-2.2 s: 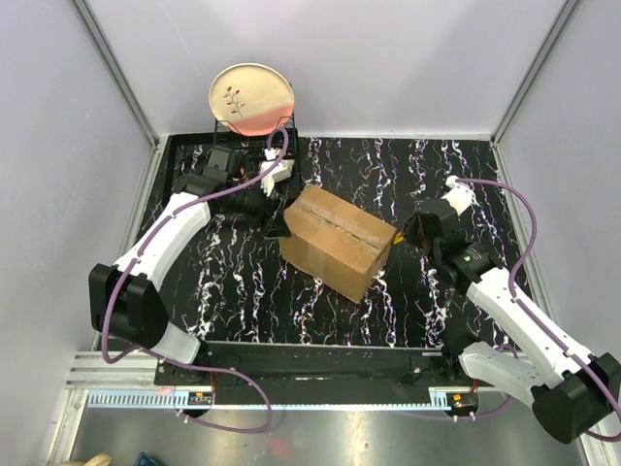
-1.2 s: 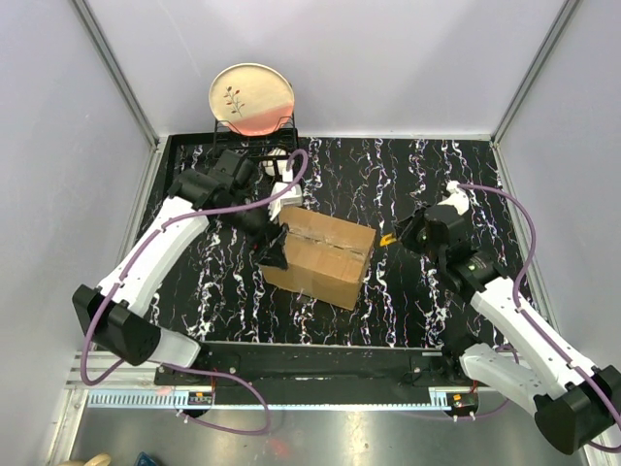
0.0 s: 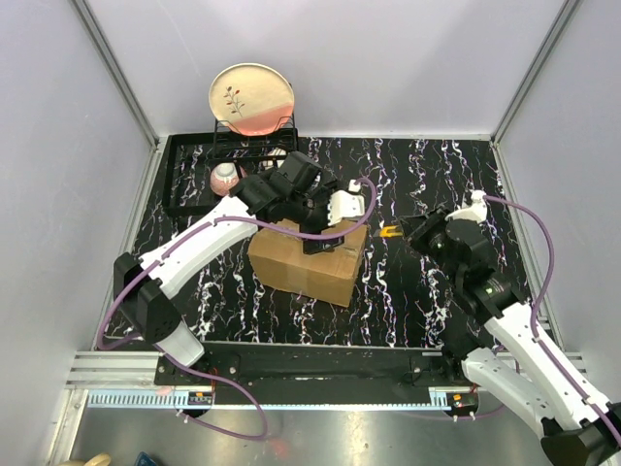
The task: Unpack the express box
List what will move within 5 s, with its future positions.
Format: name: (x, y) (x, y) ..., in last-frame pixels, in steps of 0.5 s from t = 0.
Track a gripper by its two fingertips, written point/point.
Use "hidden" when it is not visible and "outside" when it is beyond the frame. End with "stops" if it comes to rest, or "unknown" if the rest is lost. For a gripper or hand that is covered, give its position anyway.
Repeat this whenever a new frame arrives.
brown cardboard box: (308, 257) (307, 256) (306, 256) (304, 255) (303, 254) (304, 252) (305, 249) (305, 247) (304, 246) stops
yellow utility knife: (402, 230) (399, 231) (395, 232) (393, 233) (393, 234) (393, 236) (393, 237) (391, 240) (379, 250) (368, 265) (370, 270)
robot's left gripper: (333, 216)/(334, 250) (328, 240)/(324, 274) (329, 247)/(324, 281) (329, 244)/(327, 278) (330, 245)/(329, 279) (329, 244)/(335, 278) (329, 242)/(336, 273) (329, 243)/(337, 271) (328, 241)/(337, 267) (333, 233)/(342, 258) (334, 234)/(344, 266)
robot's right gripper: (401, 219)/(403, 220) (395, 229)/(397, 230) (394, 224)/(396, 225) (390, 223)/(392, 225) (391, 224)/(392, 226) (391, 225)/(392, 227) (388, 226)/(390, 228) (386, 227)/(388, 229) (378, 235)/(379, 237) (359, 260)/(361, 262) (372, 269)/(374, 270)

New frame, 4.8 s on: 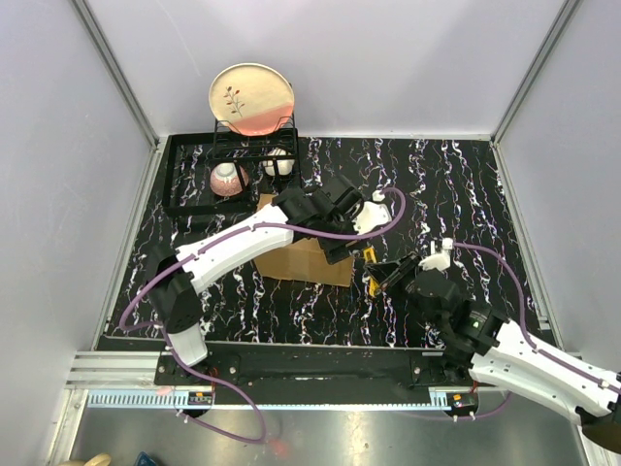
yellow utility knife: (372, 270) (365, 269) (359, 267) (363, 266) (371, 264) (376, 255) (384, 224) (393, 209) (391, 209) (395, 203) (396, 207)
robot's left gripper: (335, 233)/(344, 258) (322, 237)/(326, 275) (333, 192)/(333, 235) (347, 231)/(334, 274) (357, 251)/(350, 274) (354, 265)/(354, 267) (364, 236)/(364, 237) (377, 232)/(377, 232) (372, 234)/(371, 234) (369, 231)/(369, 231) (367, 226)/(367, 232)
robot's right gripper: (367, 266)/(369, 268) (378, 270)/(380, 271) (352, 262)/(354, 261) (358, 273)/(359, 270) (362, 268)/(364, 265) (362, 264)/(367, 254) (374, 254)/(391, 233) (363, 228)/(375, 208) (362, 210)/(363, 207) (350, 197)/(352, 195) (364, 204)/(365, 202)

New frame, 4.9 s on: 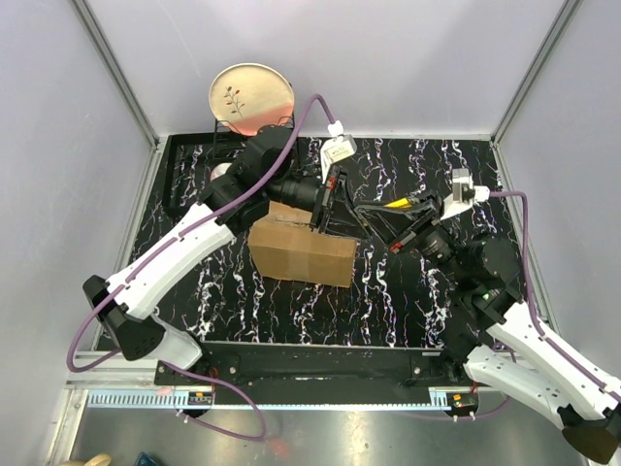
yellow utility knife: (396, 205) (398, 229) (404, 225) (396, 222) (388, 218) (386, 218) (386, 217) (386, 217) (387, 219) (388, 222) (388, 225)
robot's left gripper: (369, 231)/(369, 233) (320, 220)/(328, 246) (325, 234)/(321, 271) (327, 223)/(327, 259) (312, 198)/(318, 232) (315, 222)/(314, 256) (333, 237)/(332, 273) (334, 222)/(339, 258) (337, 226)/(342, 262) stops
robot's right gripper: (360, 203)/(361, 201) (391, 217)/(393, 218) (402, 215)/(403, 217) (392, 208)/(393, 210) (385, 205)/(386, 207) (381, 205)/(382, 206) (381, 205)/(382, 207) (380, 207)/(381, 208) (379, 209)/(380, 211) (378, 211)/(379, 213) (378, 213)/(378, 215)

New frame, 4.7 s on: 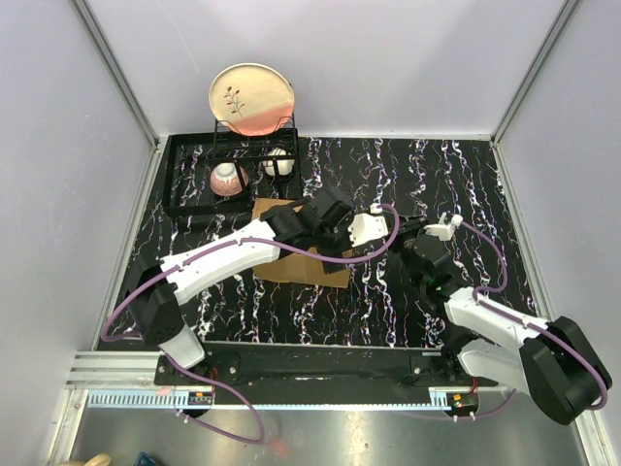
yellow utility knife: (388, 222) (387, 228) (386, 234) (385, 237) (384, 240) (383, 244) (377, 250) (379, 254) (376, 262) (371, 269) (367, 272)
robot's left gripper: (336, 227)/(344, 261) (335, 228)/(344, 263) (335, 229)/(344, 264) (335, 230)/(345, 264) (335, 229)/(345, 263) (335, 229)/(345, 262) (335, 220)/(348, 253) (329, 208)/(345, 239) (325, 231)/(332, 265) (349, 240)/(341, 278) (361, 253)/(350, 282)
robot's right gripper: (378, 211)/(379, 213) (377, 216)/(378, 218) (378, 222)/(378, 224) (378, 224)/(378, 226) (377, 227)/(377, 228) (374, 231)/(375, 233) (361, 248)/(361, 249) (362, 262)/(362, 262) (378, 274)/(378, 274) (362, 286)/(362, 286) (358, 289)/(359, 289)

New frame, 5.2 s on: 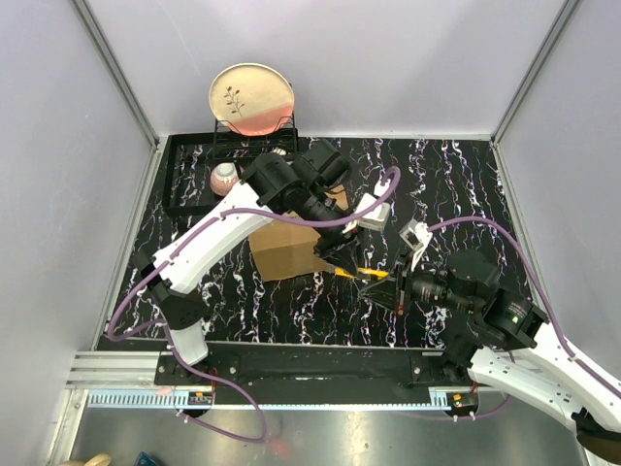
yellow utility knife: (365, 274) (381, 270) (383, 269) (390, 256) (394, 242) (392, 233) (390, 221) (391, 203) (380, 211) (372, 233) (381, 242)
robot's left gripper: (363, 265)/(359, 274) (366, 266)/(357, 287) (359, 280)/(358, 281) (363, 274)/(363, 276) (371, 269)/(370, 270) (370, 267)/(370, 268) (347, 220)/(353, 251) (336, 155)/(352, 181) (319, 155)/(339, 179) (320, 160)/(339, 184) (333, 182)/(345, 209)
robot's right gripper: (359, 290)/(359, 290) (364, 286)/(364, 286) (368, 284)/(369, 283) (375, 270)/(384, 255) (373, 243)/(381, 233) (367, 235)/(368, 233) (394, 201)/(396, 201) (390, 196)/(392, 197) (375, 208)/(377, 209) (365, 226)/(366, 227) (377, 241)/(379, 241)

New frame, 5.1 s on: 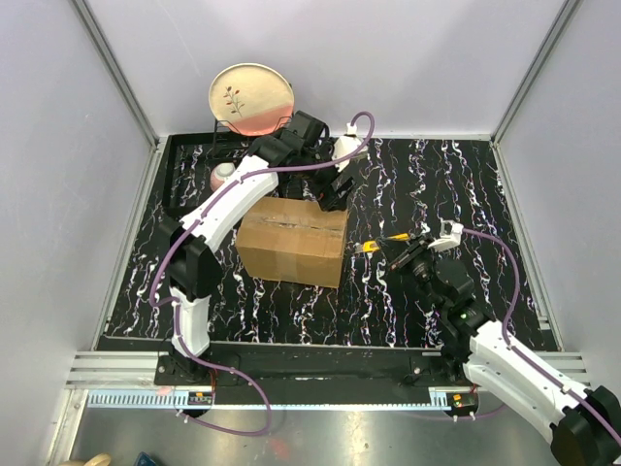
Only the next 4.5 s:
yellow utility knife: (382, 243) (394, 221) (383, 218) (378, 221) (376, 221) (376, 219) (376, 218) (376, 219) (376, 220) (374, 223)
robot's left gripper: (333, 181)/(345, 207) (325, 164)/(341, 192) (324, 177)/(339, 203) (320, 176)/(335, 203) (317, 180)/(328, 210) (323, 235)/(322, 266) (325, 232)/(326, 266) (325, 228)/(329, 262) stops
robot's right gripper: (379, 239)/(381, 239) (390, 216)/(391, 217) (381, 212)/(381, 213) (374, 216)/(375, 218) (373, 215)/(373, 216) (372, 212)/(373, 213) (372, 212)/(372, 213) (372, 212)/(372, 214) (373, 213)/(373, 214) (370, 217)/(370, 219)

